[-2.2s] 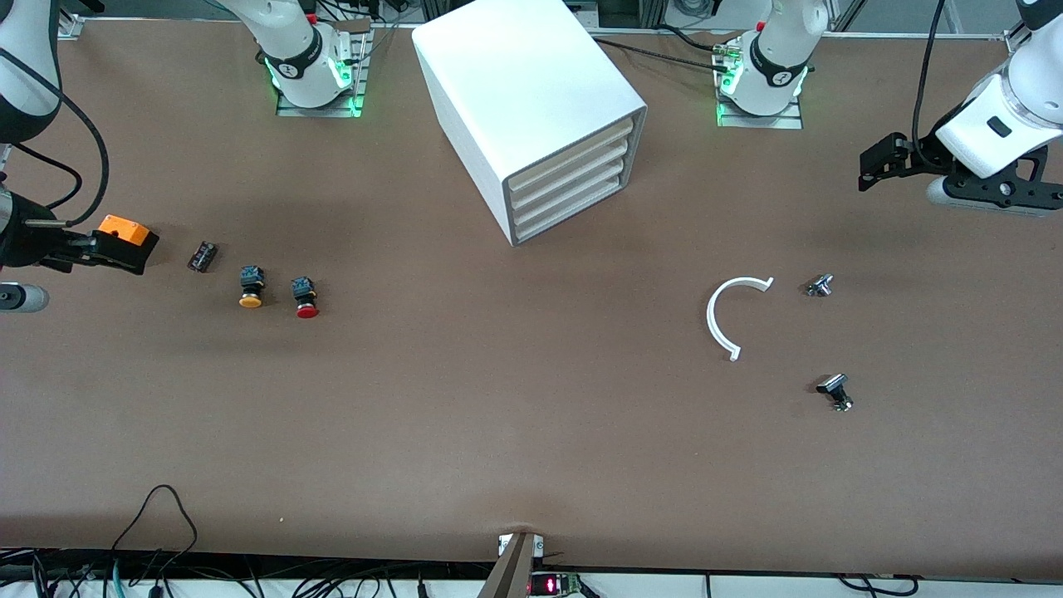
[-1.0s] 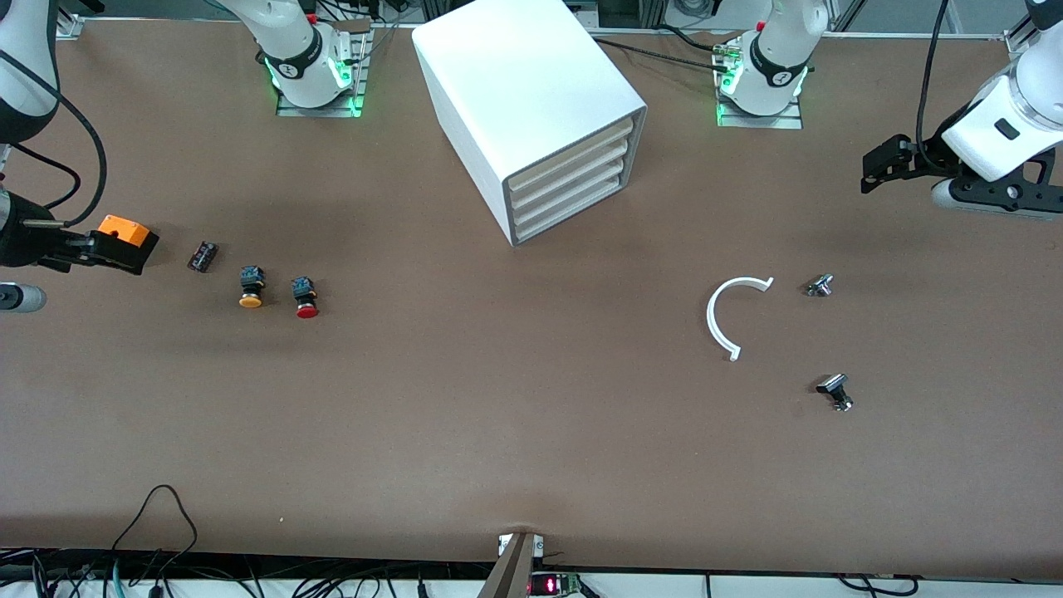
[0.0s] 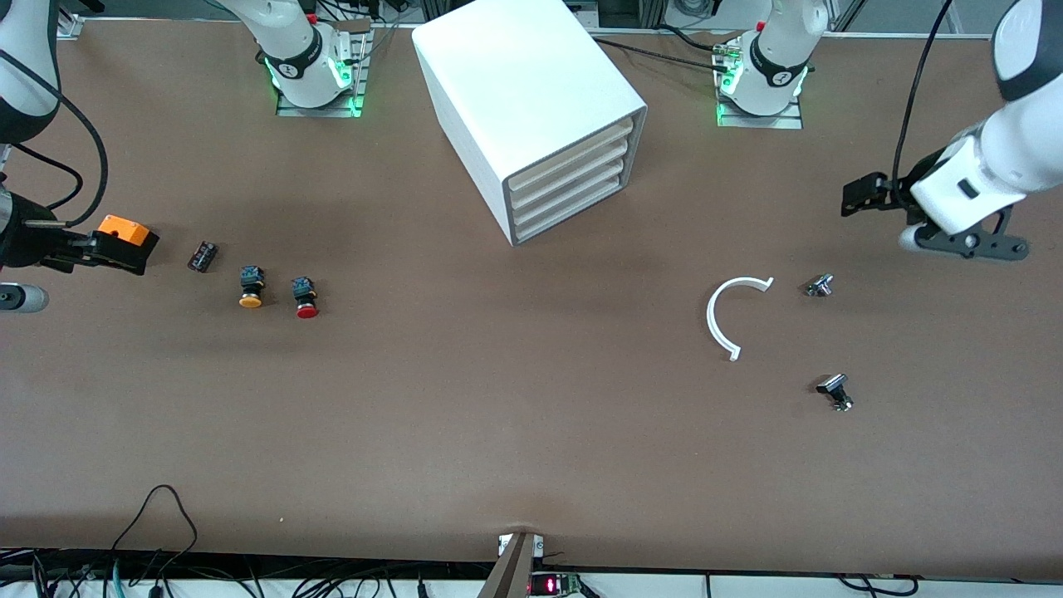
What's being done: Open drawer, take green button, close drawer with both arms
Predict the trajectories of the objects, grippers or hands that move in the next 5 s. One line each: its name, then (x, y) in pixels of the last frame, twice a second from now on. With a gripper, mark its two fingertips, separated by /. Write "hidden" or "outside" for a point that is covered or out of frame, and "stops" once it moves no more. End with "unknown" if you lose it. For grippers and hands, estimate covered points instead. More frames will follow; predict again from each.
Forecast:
white drawer: (543, 164) (543, 164) (543, 164) (543, 164) (543, 164) (544, 165) (566, 192) (589, 218) stops
robot's left gripper: (846, 210)/(906, 218) (803, 227)/(856, 237) (683, 222)/(719, 228) (613, 197)/(640, 202) (587, 176)/(605, 184) (582, 172)/(590, 175) (608, 208)/(613, 210) (638, 242)/(645, 243) (719, 279)/(752, 300) (826, 243)/(878, 270) (880, 199)/(945, 207)
robot's right gripper: (74, 266)/(139, 269) (94, 267)/(157, 268) (100, 265)/(163, 265) (100, 265)/(162, 265) (100, 265)/(162, 265) (146, 270)/(205, 265) (261, 300)/(318, 284) (375, 292)/(429, 266) (506, 269)/(545, 232) (564, 270)/(577, 224) (582, 262)/(581, 217)

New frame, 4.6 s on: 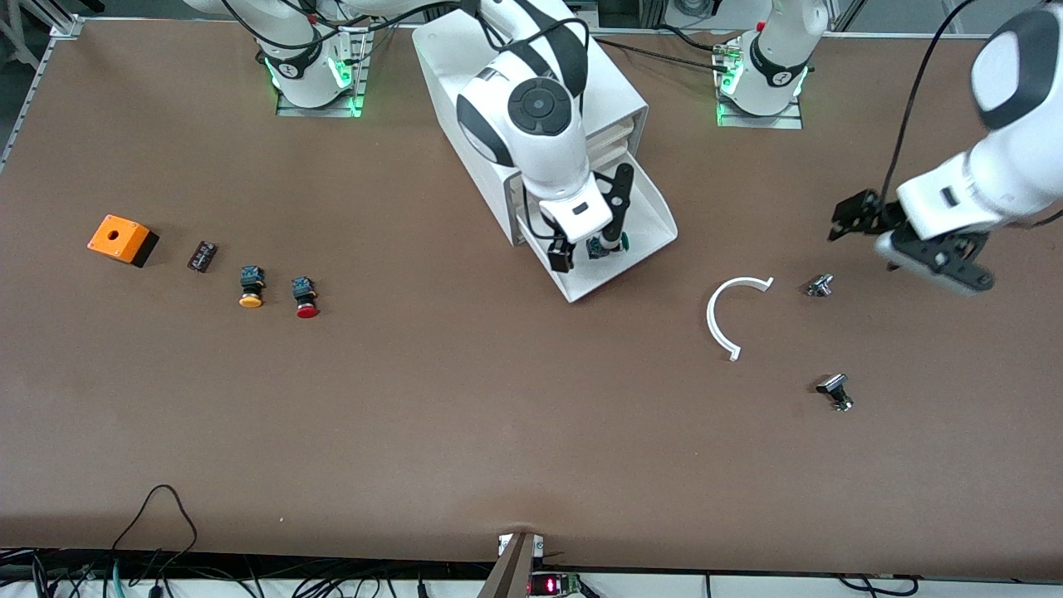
green push button: (606, 244) (606, 244) (606, 244) (606, 244) (606, 244) (606, 244) (615, 243) (626, 243) (555, 274) (462, 309) (366, 323)
robot's left gripper: (837, 234)/(891, 260) (881, 199)/(946, 207) (883, 206)/(947, 207) (883, 207)/(947, 208) (885, 209)/(948, 209) (885, 209)/(948, 210) (884, 210)/(948, 211) (887, 213)/(951, 213) (886, 216)/(950, 216) (871, 226)/(932, 227) (852, 236)/(911, 229)
robot's right gripper: (569, 266)/(580, 220) (583, 262)/(581, 218) (597, 264)/(592, 223) (595, 268)/(590, 230) (595, 267)/(591, 239) (595, 264)/(592, 246) (600, 260)/(597, 243) (611, 258)/(613, 239) (523, 287)/(536, 268) (437, 302)/(458, 291) (340, 309)/(361, 304)

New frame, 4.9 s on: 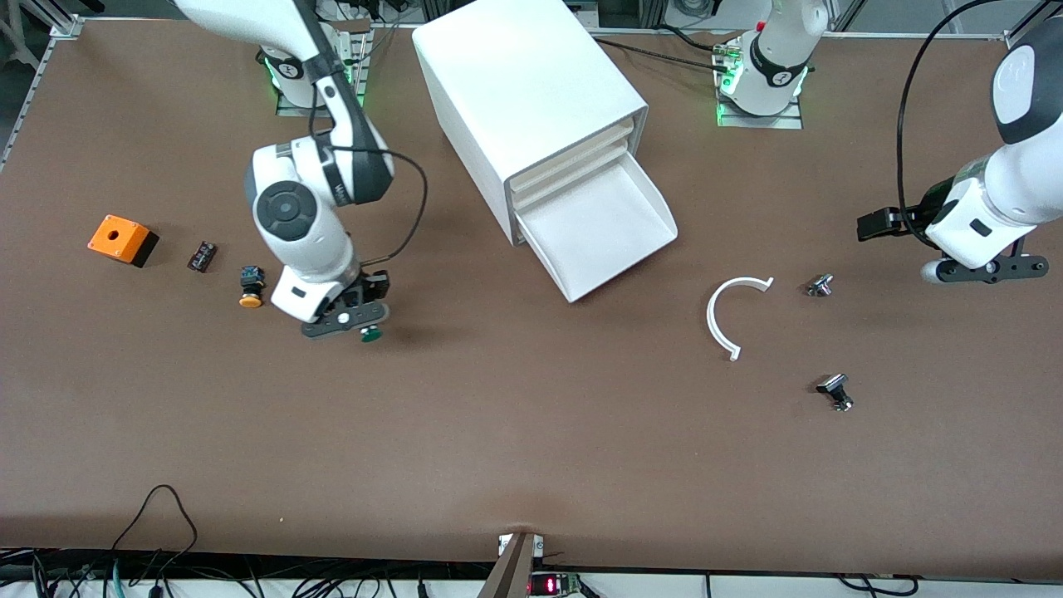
white drawer: (593, 223) (593, 223) (593, 223) (591, 221) (587, 218) (571, 198) (549, 171) (543, 164) stops
green push button: (367, 326) (364, 314) (361, 302) stops
robot's left gripper: (861, 235)/(920, 231) (772, 262)/(824, 247) (679, 309)/(717, 288) (646, 294)/(683, 275) (639, 281)/(675, 263) (601, 249)/(639, 234) (571, 210)/(610, 202) (572, 215)/(612, 206) (664, 265)/(709, 259) (807, 231)/(863, 232) (854, 191)/(922, 190)
robot's right gripper: (346, 311)/(367, 306) (346, 289)/(365, 287) (340, 282)/(369, 285) (334, 284)/(379, 291) (287, 283)/(338, 296) (178, 278)/(235, 291) (96, 264)/(161, 270) (96, 247)/(160, 252) (102, 223)/(166, 227) (94, 221)/(158, 226) (80, 221)/(144, 226)

